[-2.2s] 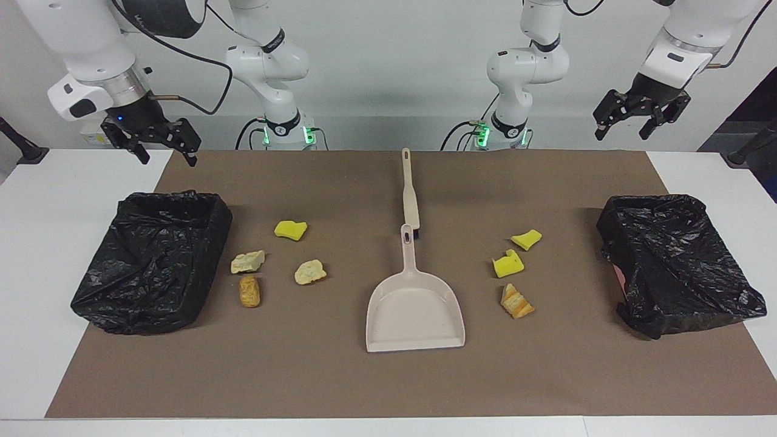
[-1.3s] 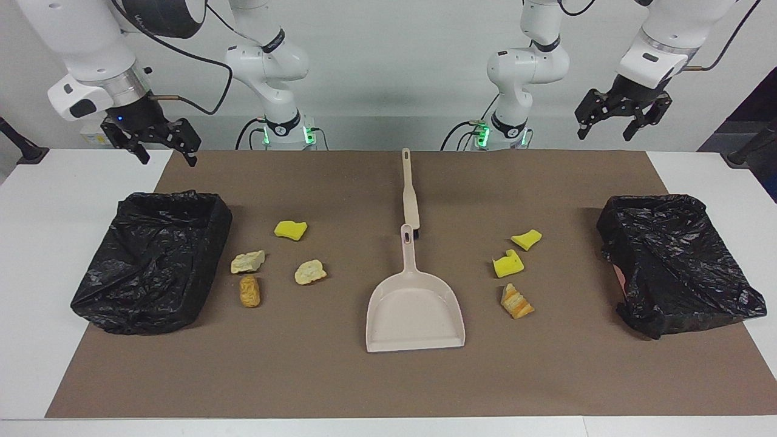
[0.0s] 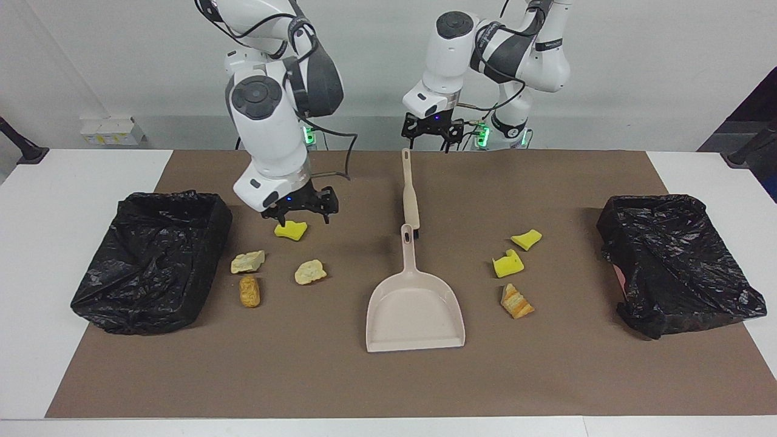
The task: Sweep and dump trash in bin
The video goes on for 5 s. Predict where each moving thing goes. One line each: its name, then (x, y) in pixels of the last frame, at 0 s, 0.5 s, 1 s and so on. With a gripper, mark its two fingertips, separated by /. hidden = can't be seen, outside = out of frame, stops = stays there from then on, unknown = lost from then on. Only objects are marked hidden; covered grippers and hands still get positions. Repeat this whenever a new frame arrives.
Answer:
beige dustpan: (414, 303) (414, 303) (414, 303) (414, 303) (414, 303) (415, 305) (415, 305) (412, 299) (421, 268) (413, 253) (415, 251)
beige hand brush: (410, 194) hidden hidden hidden hidden (457, 197) (506, 204) (553, 211) (542, 214) (507, 223) (492, 229)
small yellow sponge piece: (526, 239) (526, 239) (526, 239) (526, 239) (526, 239) (526, 239) (526, 239) (526, 239) (521, 239) (489, 240) (472, 241)
notched yellow sponge piece: (507, 263) (507, 263) (507, 263) (507, 263) (507, 263) (507, 263) (507, 263) (507, 263) (507, 263) (497, 265) (478, 273)
left gripper: (282, 226)/(328, 222) (317, 234)/(360, 232) (353, 243)/(392, 241) (387, 251)/(424, 250) (394, 251)/(421, 250) (401, 249)/(417, 247) (391, 249)/(405, 246) (364, 245)/(377, 239) (354, 246)/(361, 235) (355, 251)/(359, 236) (361, 254)/(363, 239)
right gripper: (410, 148)/(446, 151) (407, 155)/(437, 156) (403, 161)/(428, 162) (400, 168)/(420, 168) (412, 166)/(426, 166) (449, 166)/(463, 165) (489, 173)/(504, 170) (529, 183)/(542, 179) (519, 188)/(532, 183) (487, 196)/(501, 193) (476, 200)/(490, 198)

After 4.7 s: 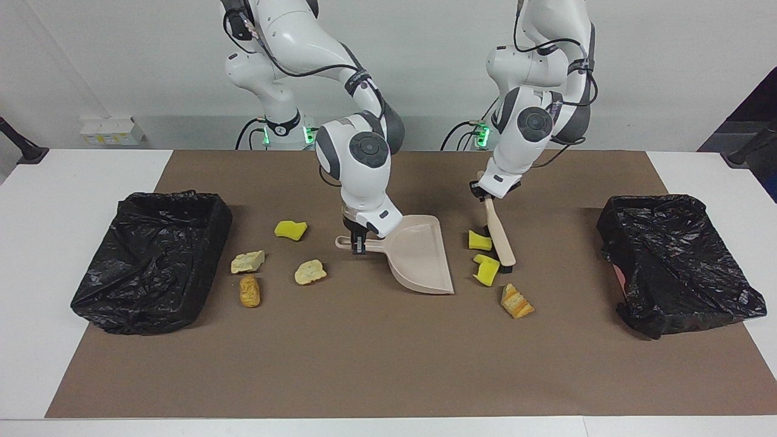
beige dustpan: (414, 252) (415, 250) (418, 249) (418, 249) (419, 249) (418, 251) (419, 251) (419, 252) (419, 252) (418, 252) (393, 252)
beige hand brush: (498, 227) (490, 230) (485, 233) (475, 226) (482, 226) (539, 274) (529, 291) (500, 269) (470, 245) (443, 229) (444, 214)
small yellow sponge piece: (480, 240) (469, 242) (465, 241) (444, 238) (430, 235) (432, 239) (433, 239) (433, 239) (432, 238) (416, 233) (388, 234)
notched yellow sponge piece: (486, 269) (474, 274) (472, 276) (464, 277) (458, 278) (455, 283) (455, 283) (451, 280) (442, 275) (414, 265) (392, 266)
striped croissant piece: (516, 301) (516, 301) (516, 301) (516, 301) (516, 301) (515, 301) (514, 298) (485, 276) (455, 254) (430, 240) (407, 238)
left gripper: (358, 254)/(361, 239) (362, 254)/(365, 239) (365, 255)/(368, 240) (366, 253)/(369, 239) (367, 252)/(369, 238) (365, 250)/(368, 236) (367, 248)/(369, 233) (366, 248)/(368, 234) (365, 249)/(368, 234) (361, 249)/(364, 234) (330, 248)/(333, 234)
right gripper: (478, 199)/(493, 197) (474, 201)/(489, 198) (471, 203)/(485, 202) (464, 195)/(478, 194) (475, 194)/(489, 194) (534, 239)/(549, 239) (532, 258)/(547, 259) (501, 239)/(515, 240) (469, 218)/(483, 219) (441, 202)/(454, 203) (439, 185)/(453, 186)

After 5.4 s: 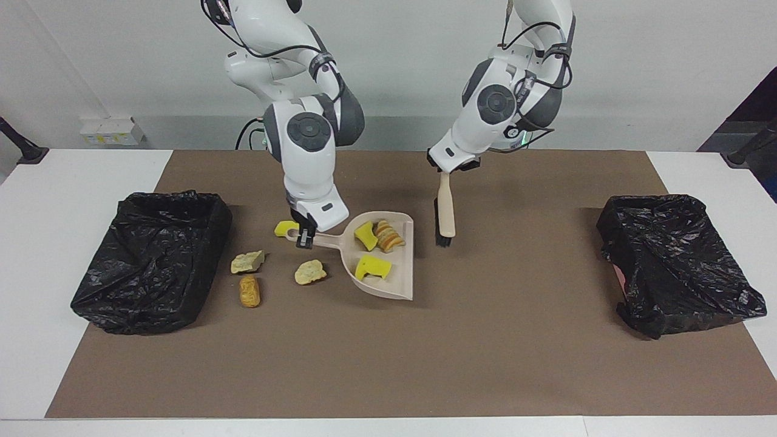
beige dustpan: (373, 252) (284, 249) (190, 249) (127, 249) (124, 242) (113, 237) (98, 233) (83, 232) (79, 233) (84, 237) (95, 246)
beige hand brush: (444, 202) (428, 193) (420, 190) stops
small yellow sponge piece: (365, 235) (282, 229) (194, 227) (136, 225) (134, 216) (140, 222) (138, 225) (126, 222) (124, 221) (127, 225) (139, 231)
notched yellow sponge piece: (373, 267) (278, 263) (175, 261) (106, 257) (107, 249) (105, 247) (98, 244) (97, 244) (117, 258) (135, 282) hidden
striped croissant piece: (387, 235) (305, 231) (216, 232) (155, 235) (151, 229) (163, 240) (171, 247) stops
left gripper: (303, 248)/(307, 233) (200, 237)/(207, 223) (97, 225)/(109, 212) (52, 210)/(63, 198) (68, 200)/(79, 192) (41, 186)/(52, 175) (16, 175)/(28, 162) (5, 174)/(17, 161) (3, 178)/(14, 165) (7, 186)/(18, 172) (14, 207)/(27, 193)
right gripper: (438, 171)/(452, 171) (422, 165)/(435, 165) (413, 165)/(426, 165) (413, 168)/(426, 168) (412, 171)/(427, 170) (416, 177)/(443, 178) (437, 187)/(471, 189) (488, 194)/(525, 197) (538, 190)/(579, 195) (578, 180)/(621, 185) (592, 155)/(639, 161)

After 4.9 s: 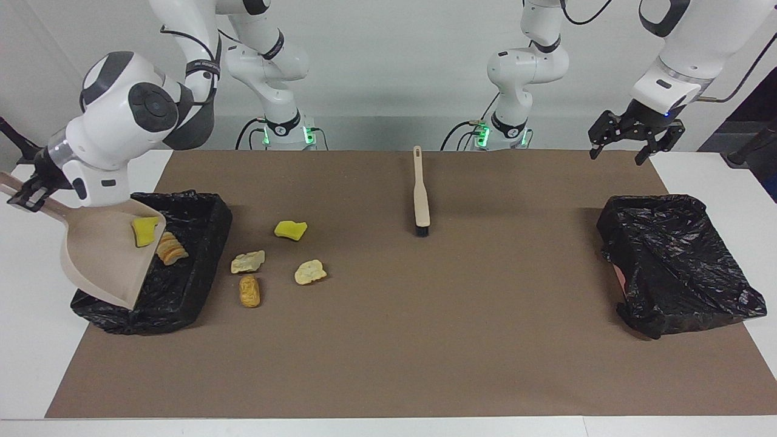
beige dustpan: (104, 246) (80, 245) (112, 243) (161, 247) (203, 260) (250, 260) (323, 267) (376, 305) (402, 319) stops
small yellow sponge piece: (144, 231) (139, 253) hidden hidden (143, 267) stops
left gripper: (21, 206)/(33, 192) (7, 207)/(19, 193) (28, 206)/(38, 191) (71, 204)/(82, 190) (141, 199)/(157, 192) (222, 192)/(238, 188) (309, 201)/(324, 199) (367, 241)/(381, 238) (389, 258)/(410, 255) (378, 250)/(418, 247) (363, 210)/(407, 207)
right gripper: (592, 158)/(639, 164) (593, 143)/(639, 149) stops

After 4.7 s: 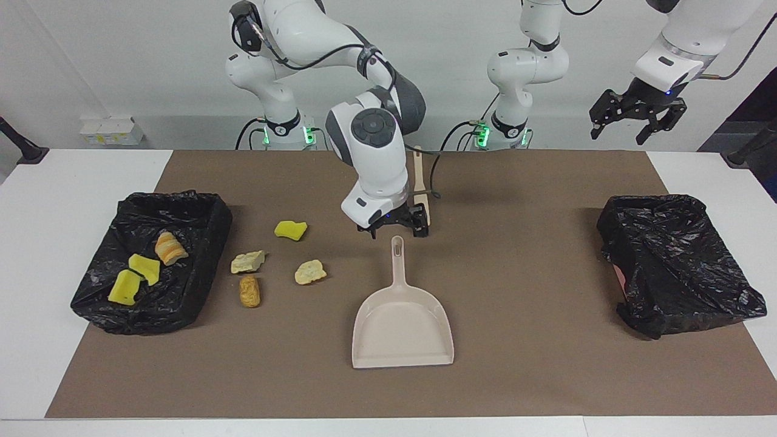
beige hand brush: (420, 194) (420, 194) (420, 194) (420, 194) (420, 194) (420, 194) hidden (392, 183) (355, 177) (307, 201) (259, 226)
left gripper: (373, 238)/(418, 234) (358, 195)/(401, 192) (386, 193)/(424, 191) (404, 184)/(439, 183) (410, 178)/(437, 178) (409, 174)/(429, 173) (408, 171)/(424, 170) (391, 160)/(403, 160) (357, 149)/(369, 149) (309, 173)/(322, 173) (261, 197)/(274, 196)
right gripper: (594, 138)/(640, 143) (594, 138)/(640, 143) (594, 138)/(640, 143) (557, 169)/(603, 174) (514, 198)/(559, 204) (441, 228)/(483, 234) (388, 239)/(428, 246) (379, 249)/(415, 255) (378, 252)/(414, 257) (394, 255)/(422, 260) (410, 257)/(429, 262)

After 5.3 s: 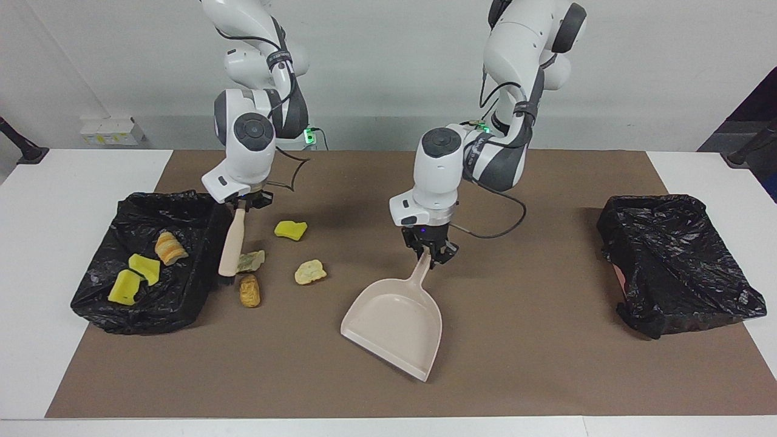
beige dustpan: (397, 319) (438, 297) (455, 271) (432, 265) (426, 263) stops
beige hand brush: (233, 239) (232, 252) (273, 266) (326, 263) (366, 256) (399, 247) (319, 231) (272, 215) (272, 204) (295, 212) (323, 234)
yellow sponge piece: (290, 229) (290, 229) (290, 229) (290, 229) (290, 229) (290, 229) (290, 229) (290, 229) (290, 229) (311, 233) (339, 248)
pale oblong bread chunk: (248, 261) (251, 261) (287, 264) (337, 262) (381, 259) (422, 255) stops
pale rounded bread chunk: (310, 272) (310, 272) (313, 271) (355, 262) (397, 261) (438, 262) stops
golden bread roll: (249, 291) (253, 292) (292, 293) (346, 290) (389, 287) (427, 283) (422, 283) stops
left gripper: (236, 210)/(249, 209) (230, 221)/(243, 221) (265, 235)/(278, 234) (315, 234)/(327, 231) (352, 225)/(365, 223) (383, 214)/(397, 212) (314, 198)/(328, 197) (276, 185)/(288, 186) (279, 176)/(291, 177) (301, 183)/(313, 184) (328, 206)/(340, 208)
right gripper: (419, 259)/(433, 263) (490, 253)/(497, 265) (516, 246)/(519, 260) (493, 239)/(496, 252) (487, 236)/(490, 250) stops

